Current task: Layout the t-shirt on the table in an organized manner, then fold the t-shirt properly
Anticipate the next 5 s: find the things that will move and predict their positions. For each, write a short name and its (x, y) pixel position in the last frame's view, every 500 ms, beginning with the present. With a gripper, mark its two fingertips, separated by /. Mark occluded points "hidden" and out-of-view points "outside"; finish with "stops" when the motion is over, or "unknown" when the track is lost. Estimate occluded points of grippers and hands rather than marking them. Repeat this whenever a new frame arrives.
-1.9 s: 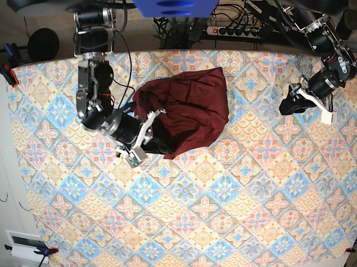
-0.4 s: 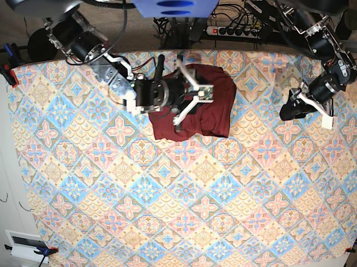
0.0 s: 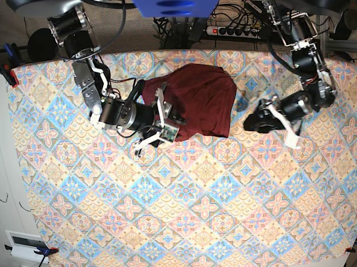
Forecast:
dark red t-shirt: (192, 101) (191, 101) (194, 98) (197, 97) (198, 98) (197, 98) (196, 103) (196, 109) (196, 115) (199, 114) (196, 117)
robot's left gripper: (257, 124)/(245, 122) (220, 124)/(210, 123) (215, 109)/(214, 109) (232, 110)/(228, 109) (248, 107)/(239, 106) (225, 78)/(224, 78) (222, 78)/(221, 78) (220, 116)/(220, 115) (242, 125)/(241, 124) (235, 90)/(234, 90) (228, 104)/(227, 103)
robot's right gripper: (179, 120)/(174, 131) (173, 121)/(168, 132) (174, 122)/(168, 133) (165, 115)/(160, 124) (163, 144)/(162, 145) (174, 145)/(174, 145) (169, 134)/(168, 134) (147, 111)/(147, 111) (124, 128)/(124, 128) (137, 137)/(136, 137) (156, 130)/(156, 130)

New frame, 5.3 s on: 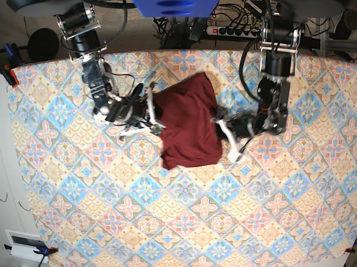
dark red t-shirt: (189, 122) (172, 127) (172, 127) (168, 128) (154, 132) (131, 142) (122, 145) stops
robot's left gripper: (213, 125)/(213, 125) (190, 138)/(189, 138) (246, 136)/(246, 136) (251, 135)/(251, 135) (251, 136)/(250, 136) (249, 137)/(249, 137) (247, 135)/(246, 135) (247, 127)/(246, 127) (263, 113)/(262, 113) (294, 77)/(294, 77) (290, 32)/(289, 32)
robot's right gripper: (154, 112)/(154, 112) (137, 116)/(137, 116) (185, 112)/(185, 112) (201, 101)/(201, 101) (179, 105)/(179, 105) (151, 113)/(151, 113) (132, 122)/(132, 122) (129, 122)/(129, 122) (96, 96)/(96, 96) (70, 58)/(70, 58) (68, 27)/(68, 27)

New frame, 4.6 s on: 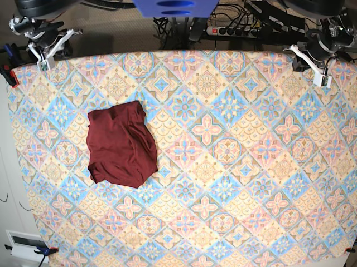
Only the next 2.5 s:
robot's left gripper: (295, 66)/(295, 65) (287, 24)/(287, 24) (263, 6)/(262, 6) (244, 14)/(244, 14) (222, 15)/(221, 15) (211, 29)/(211, 29)
robot's right gripper: (70, 50)/(70, 50) (73, 22)/(72, 22) (92, 4)/(92, 4) (110, 3)/(110, 3) (123, 8)/(123, 8) (144, 17)/(144, 17)

